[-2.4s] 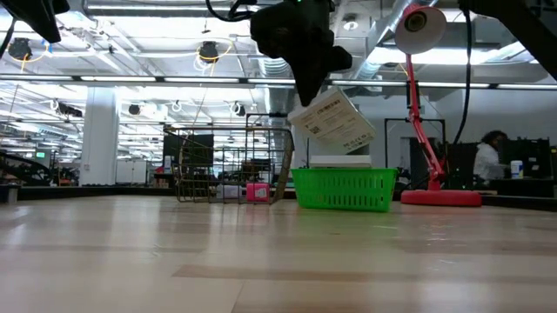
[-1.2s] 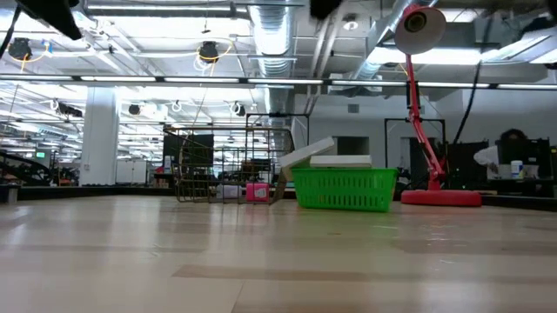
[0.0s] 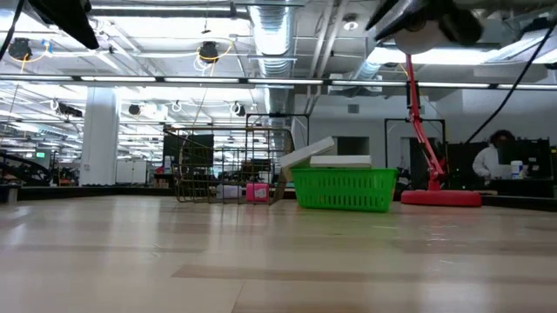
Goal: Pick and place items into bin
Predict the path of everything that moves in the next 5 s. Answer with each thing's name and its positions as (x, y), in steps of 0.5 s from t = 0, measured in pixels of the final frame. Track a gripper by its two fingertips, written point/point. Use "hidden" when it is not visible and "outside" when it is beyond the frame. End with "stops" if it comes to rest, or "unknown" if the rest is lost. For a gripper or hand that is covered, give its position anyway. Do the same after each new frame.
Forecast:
robot's left gripper: (95, 47)/(90, 38) (94, 47)/(91, 38) (94, 47)/(91, 37) (91, 48)/(87, 37) (91, 48)/(87, 37) (87, 48)/(84, 37) (80, 49)/(76, 37) stops
robot's right gripper: (368, 31)/(375, 39) (337, 59)/(360, 82) (303, 97)/(326, 119) (320, 116)/(346, 135) (322, 111)/(348, 130) (344, 48)/(358, 79) (343, 58)/(353, 91) (333, 74)/(343, 106) (338, 105)/(354, 134) (334, 97)/(351, 125) (337, 114)/(359, 140)

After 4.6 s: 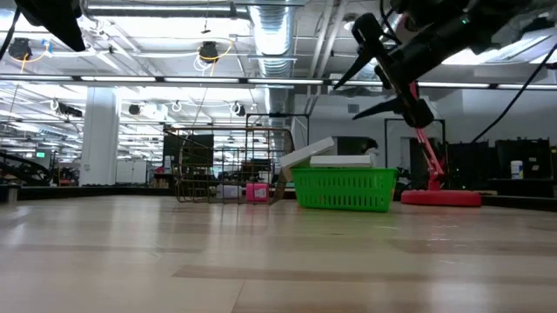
white printed flat box: (307, 154) (307, 154) (308, 152) (309, 146) (334, 122) (371, 115) (379, 157) (375, 181) stops
green plastic basket: (345, 189) (345, 189) (348, 189) (355, 189) (358, 190) stops
white flat box: (340, 163) (340, 163) (343, 164) (349, 164) (352, 164) (352, 164) (345, 164) stops
robot's left gripper: (81, 49)/(76, 38) (80, 49)/(76, 38) (77, 49)/(72, 38) (76, 50)/(71, 38) (76, 49)/(71, 38) (76, 49)/(71, 38) (76, 49)/(71, 37) (87, 47)/(84, 36) outside outside outside
robot's right gripper: (332, 93)/(349, 120) (332, 121)/(355, 147) (308, 134)/(330, 160) (306, 148)/(317, 160) (327, 121)/(330, 125) (390, 114)/(394, 117) (387, 112)/(397, 119) (383, 103)/(398, 119) outside/(355, 27) outside outside

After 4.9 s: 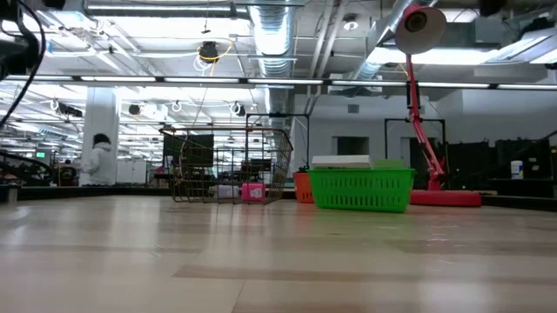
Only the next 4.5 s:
robot's left gripper: outside (87, 4)/outside (44, 25)/outside outside outside outside outside (35, 17)/outside stops
robot's right gripper: outside outside outside/(493, 16) outside outside outside/(508, 26) (540, 12)/(497, 47) stops

